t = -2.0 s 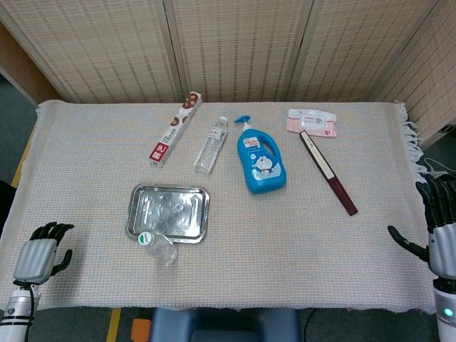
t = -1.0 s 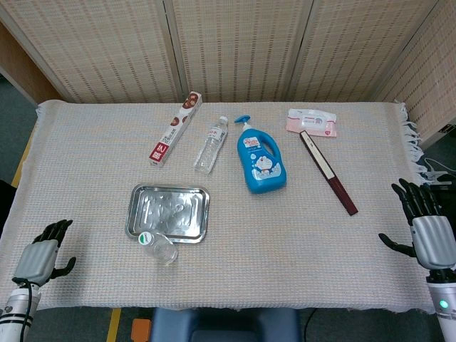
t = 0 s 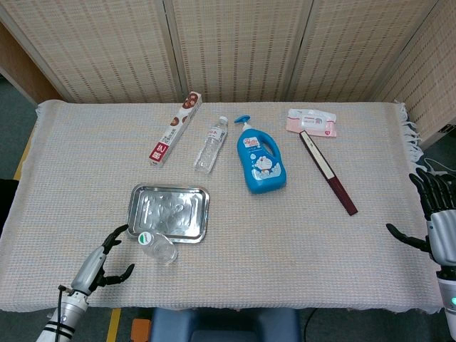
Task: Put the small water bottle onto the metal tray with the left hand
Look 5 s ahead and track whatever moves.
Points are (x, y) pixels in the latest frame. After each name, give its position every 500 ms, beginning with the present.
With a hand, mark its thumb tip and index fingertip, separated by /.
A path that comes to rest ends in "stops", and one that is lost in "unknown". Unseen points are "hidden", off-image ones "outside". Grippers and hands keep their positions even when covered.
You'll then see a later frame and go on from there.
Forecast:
clear bottle with green-and-white cap: (160, 248) (161, 248) (167, 246) (161, 236) (141, 214) (122, 195) (111, 187) (110, 187) (112, 188) (112, 189) (102, 165)
left robot hand: (133, 265)/(128, 226) (159, 270)/(155, 230) (172, 259)/(164, 221) (168, 247)/(157, 219) (142, 226)/(139, 199) (128, 205)/(121, 182) (120, 195)/(111, 175) (117, 197)/(110, 175) (120, 197)/(107, 175) (120, 198)/(109, 175) (111, 176)/(98, 150)
right robot hand: (388, 225)/(410, 175) (388, 225)/(412, 175) (389, 226)/(413, 175) (390, 225)/(414, 173) (385, 226)/(406, 175) (383, 226)/(403, 175) stops

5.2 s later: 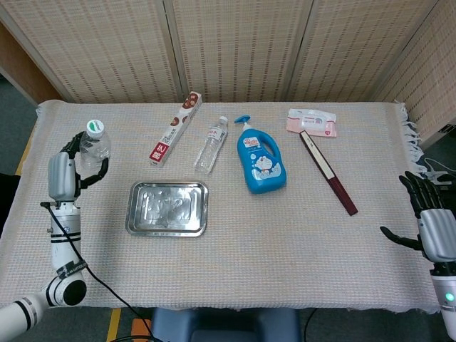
clear bottle with green-and-white cap: (95, 149) (105, 171) (115, 171) (130, 188) (142, 186) (146, 189) (141, 189) (139, 193) (142, 200) stops
left robot hand: (106, 160)/(89, 133) (114, 183)/(103, 158) (124, 182)/(113, 157) (140, 196)/(128, 176) (152, 191)/(138, 173) (156, 194)/(141, 177) (151, 195)/(129, 170) (147, 199)/(122, 175) (150, 209)/(124, 187) (145, 220)/(125, 191) (110, 218)/(103, 185)
right robot hand: (381, 228)/(400, 177) (380, 229)/(397, 178) (380, 228)/(397, 177) (379, 228)/(395, 178) (379, 228)/(396, 177) (378, 229)/(394, 178) (376, 230)/(391, 179) stops

